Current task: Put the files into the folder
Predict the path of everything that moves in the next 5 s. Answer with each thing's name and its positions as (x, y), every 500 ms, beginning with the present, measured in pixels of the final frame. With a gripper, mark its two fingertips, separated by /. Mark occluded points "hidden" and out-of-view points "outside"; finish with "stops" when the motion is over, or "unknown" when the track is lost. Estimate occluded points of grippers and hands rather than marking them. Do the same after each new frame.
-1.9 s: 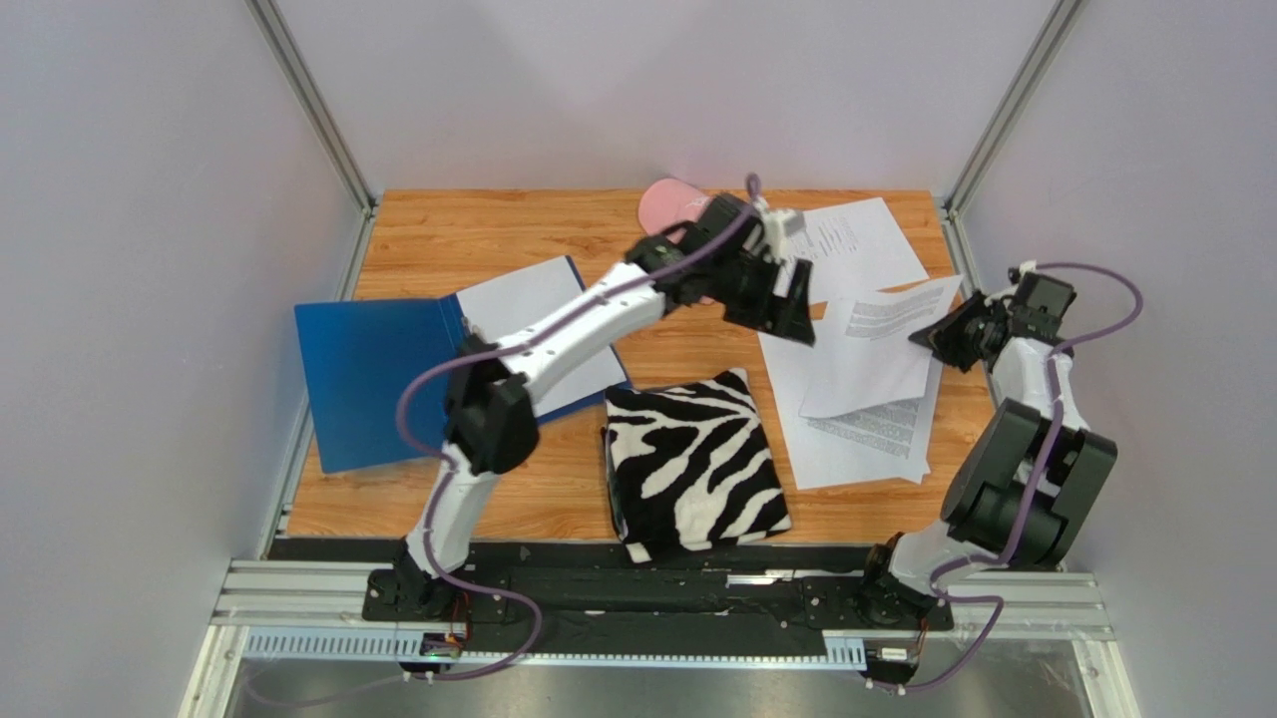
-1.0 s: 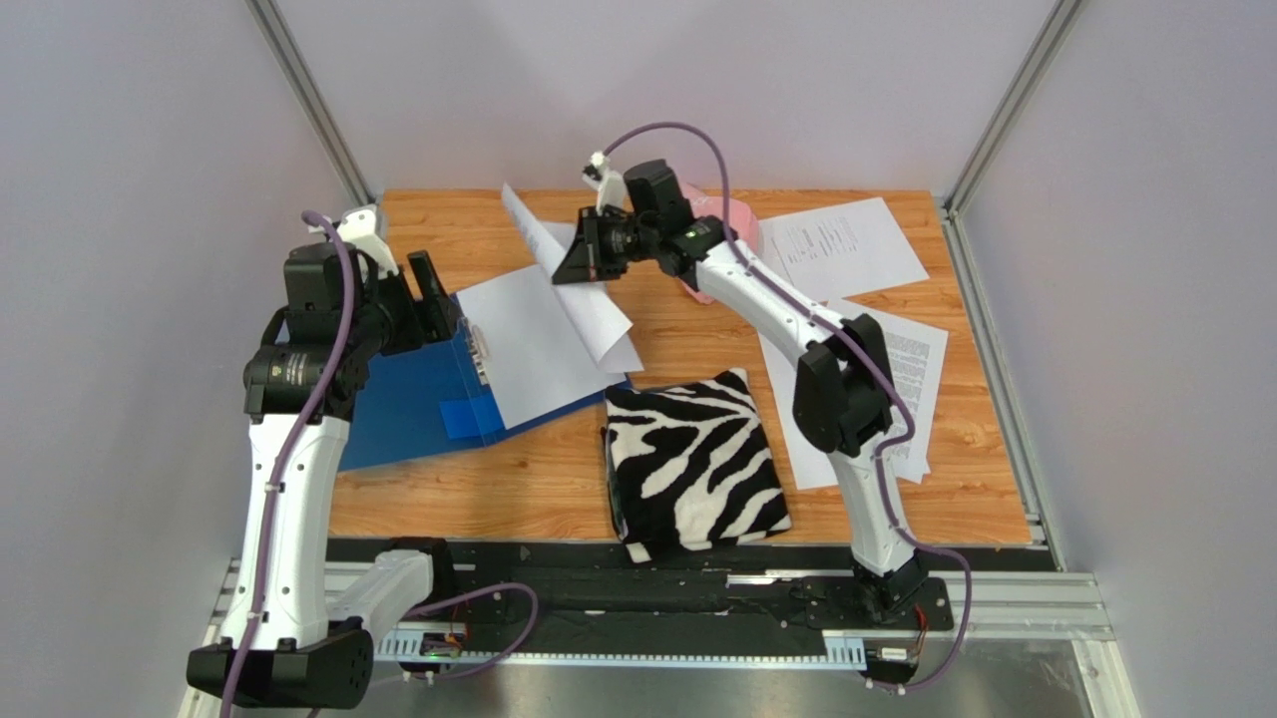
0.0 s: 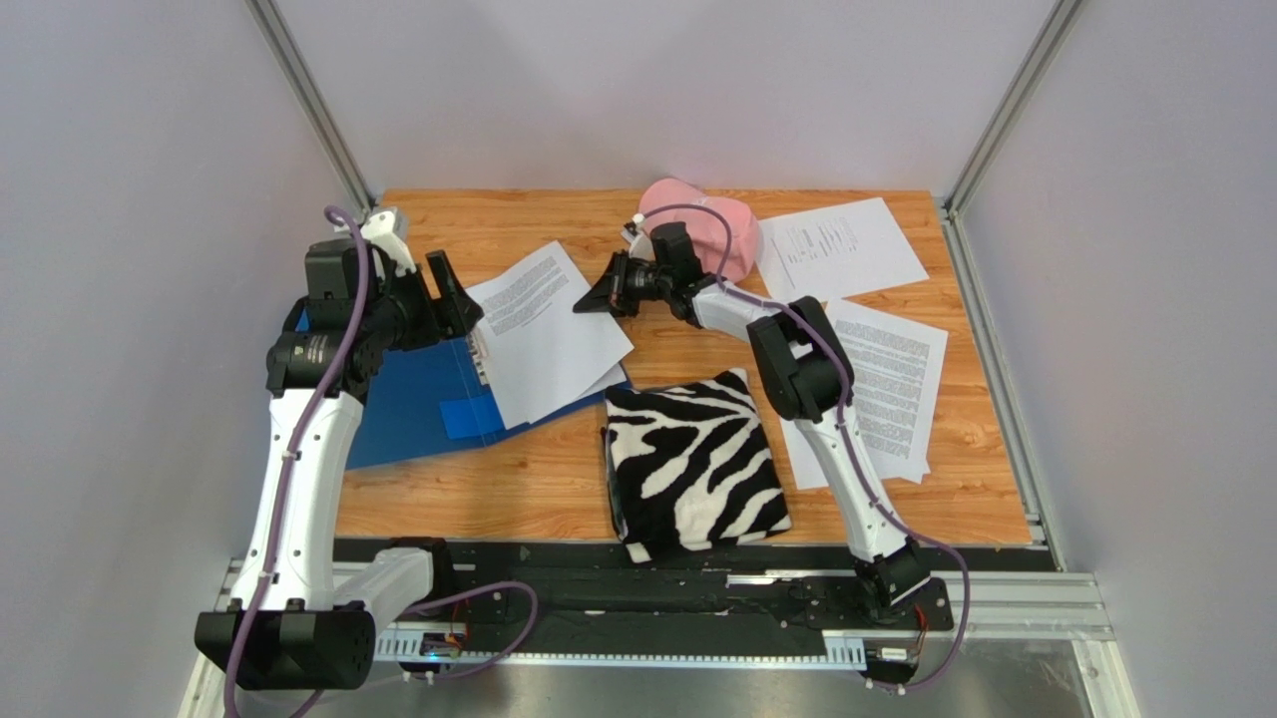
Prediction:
robot's left gripper: (435, 322)/(479, 310) (438, 324)/(481, 313) (439, 324)/(482, 313) (440, 325)/(483, 314) (441, 325)/(483, 315) (444, 325)/(486, 315) (449, 325)/(490, 316) (453, 329)/(494, 320) (601, 339)/(634, 342) (684, 331)/(715, 339) (684, 339)/(714, 347)
robot's right gripper: (574, 307)/(574, 307) (579, 316)/(579, 316) (576, 323)/(576, 323) (569, 323)/(569, 323) (567, 320)/(570, 322) (559, 315)/(583, 321) (555, 330)/(587, 329) (564, 302)/(611, 296) (834, 262)/(888, 284) (802, 307)/(835, 308) (779, 287)/(802, 279)

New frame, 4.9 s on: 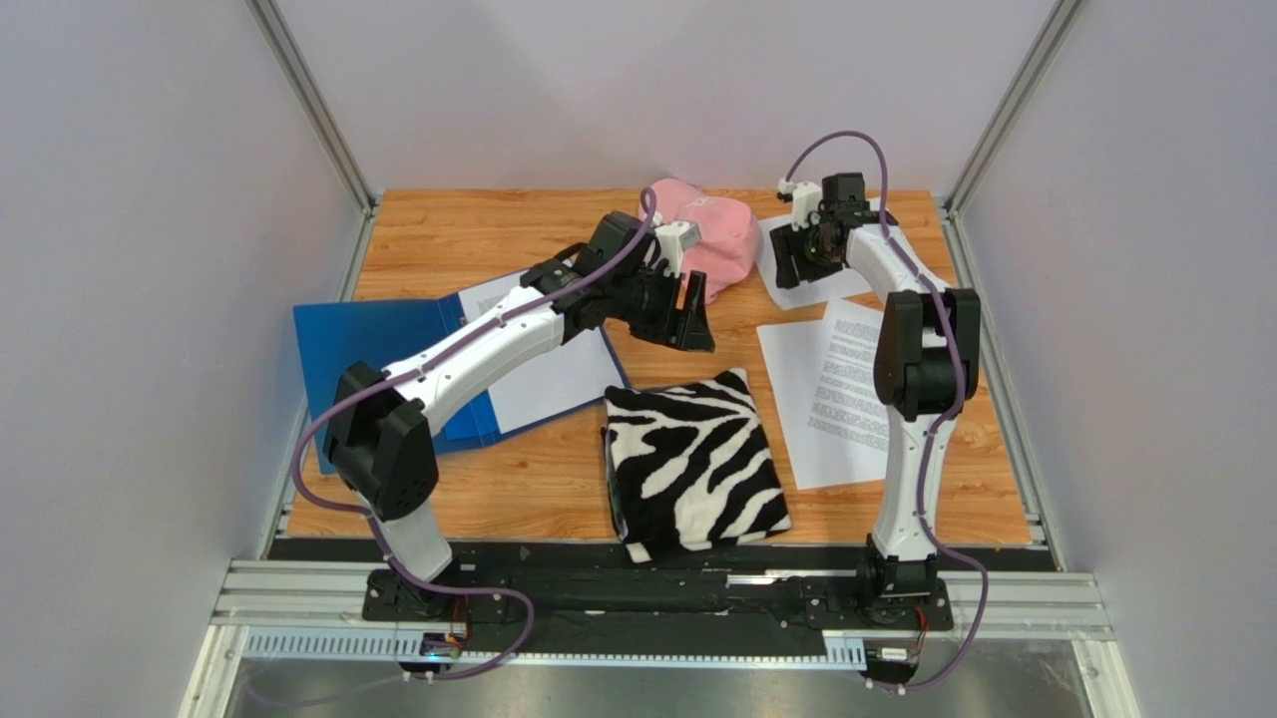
robot's left gripper: (684, 340)/(714, 348) (684, 342)/(714, 350) (684, 342)/(714, 350) (684, 342)/(714, 350) (684, 343)/(714, 351) (709, 328)/(743, 322) (756, 319)/(778, 293) (762, 316)/(777, 286) (783, 304)/(791, 284) (789, 294)/(789, 294) (796, 293)/(796, 293)
robot's right gripper: (780, 284)/(804, 276) (772, 302)/(782, 297) (774, 305)/(783, 300) (777, 308)/(787, 302) (782, 309)/(785, 308) (795, 307)/(795, 307) (807, 292)/(807, 292) (803, 296)/(803, 296) (801, 299)/(801, 299) (798, 305)/(800, 305) (862, 259)/(899, 264)

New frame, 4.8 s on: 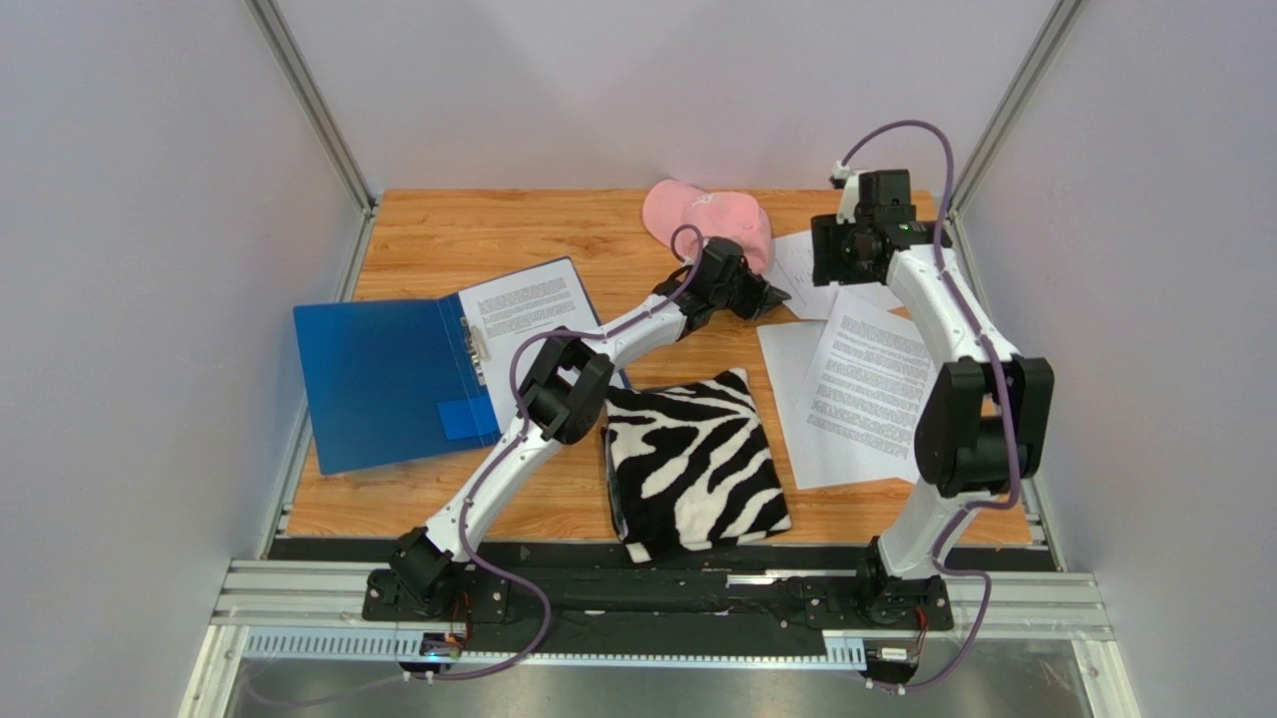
mostly blank paper sheet: (846, 265) (836, 247) (810, 237) (755, 249) (718, 283) (681, 289) (601, 258) (556, 305) (552, 331) (552, 324) (539, 333)
robot's left gripper: (789, 297)/(789, 297) (827, 266)/(827, 266) (816, 216)/(816, 216) (728, 206)/(728, 206) (689, 226)/(689, 226) (650, 230)/(650, 230) (462, 239)/(499, 217) (386, 298)/(439, 285) (411, 307)/(460, 297) (425, 315)/(472, 306) (433, 316)/(479, 308)
robot's right gripper: (817, 280)/(850, 277) (898, 269)/(942, 278) (865, 234)/(921, 232) (779, 278)/(823, 243) (718, 294)/(740, 270) (700, 279)/(703, 276) (610, 228)/(610, 228) (576, 310)/(576, 310) (586, 283)/(586, 283) (574, 294)/(574, 294) (558, 312)/(558, 312)

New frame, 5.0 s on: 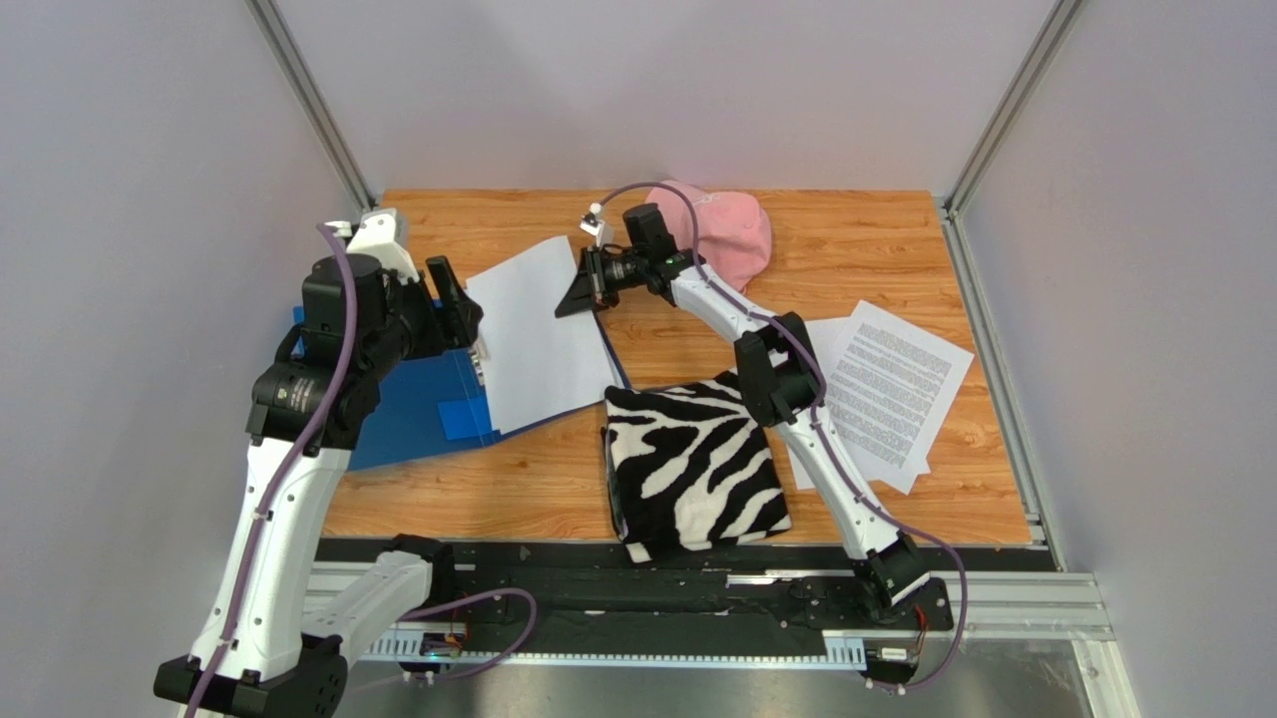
robot's right gripper: (559, 312)/(559, 312) (553, 309)/(554, 309) (548, 311)/(557, 313) (563, 317)/(579, 319) (579, 324)/(585, 325) (580, 310)/(580, 310) stops

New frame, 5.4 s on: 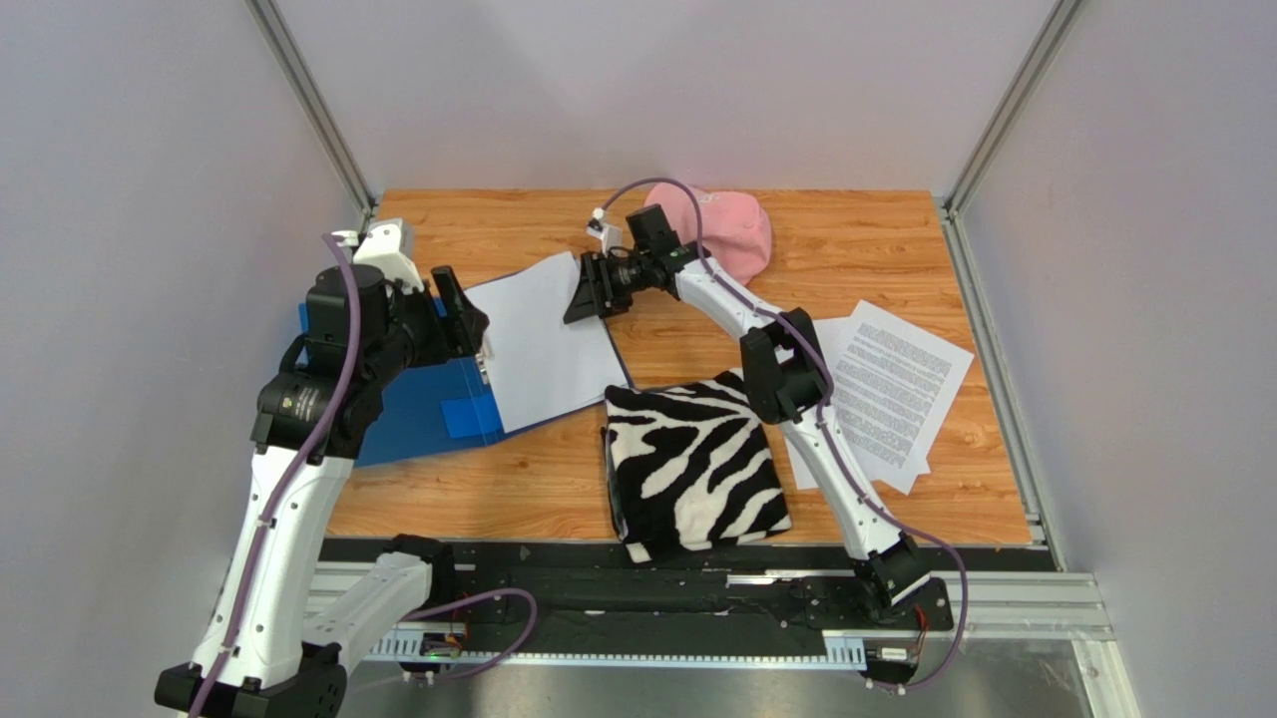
robot's left gripper: (441, 324)/(485, 317) (437, 325)/(482, 318) (440, 328)/(484, 323) (439, 331)/(483, 326) (440, 331)/(484, 326) (440, 331)/(484, 327) (439, 332)/(483, 327) (439, 332)/(483, 327) (483, 333)/(524, 332) (600, 353)/(634, 361) (669, 370)/(698, 381)
robot's right gripper: (565, 321)/(580, 321) (569, 318)/(595, 315) (572, 302)/(606, 296) (596, 303)/(633, 297) (589, 302)/(624, 297) (582, 306)/(615, 301) (569, 310)/(599, 306) (567, 308)/(600, 304) (660, 260)/(711, 261) (891, 350)/(935, 388) (806, 374)/(846, 380)

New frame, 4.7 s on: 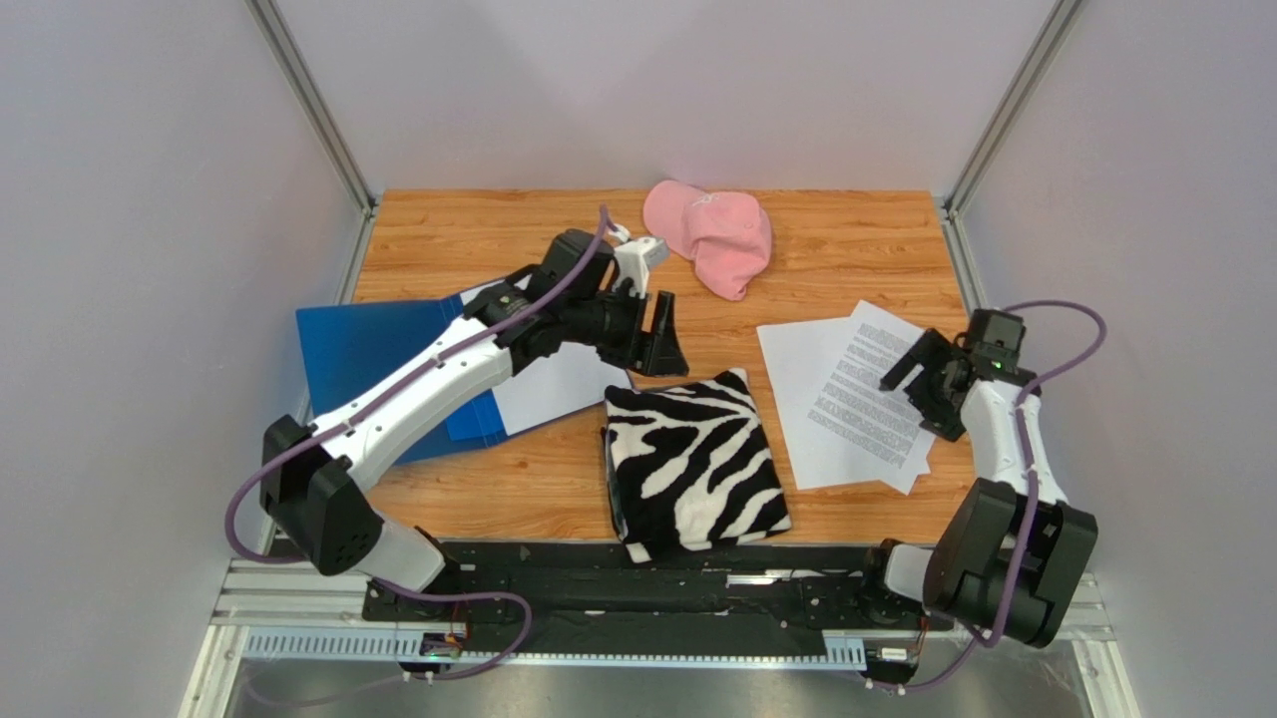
robot's left gripper: (657, 360)/(687, 371) (662, 365)/(692, 378) (655, 366)/(685, 379) (655, 366)/(685, 378) (663, 360)/(693, 365) (678, 360)/(706, 363) (668, 370)/(695, 379) (676, 373)/(703, 383) (672, 381)/(700, 390) (689, 380)/(717, 391) (697, 387)/(725, 398)
robot's right gripper: (881, 387)/(919, 421) (775, 366)/(797, 363) (767, 376)/(780, 374) (768, 385)/(770, 385) (776, 379)/(776, 379) (833, 356)/(866, 369) (918, 361)/(952, 390) (937, 356)/(966, 382) (946, 355)/(979, 383) (948, 353)/(982, 382) (935, 390)/(967, 419)

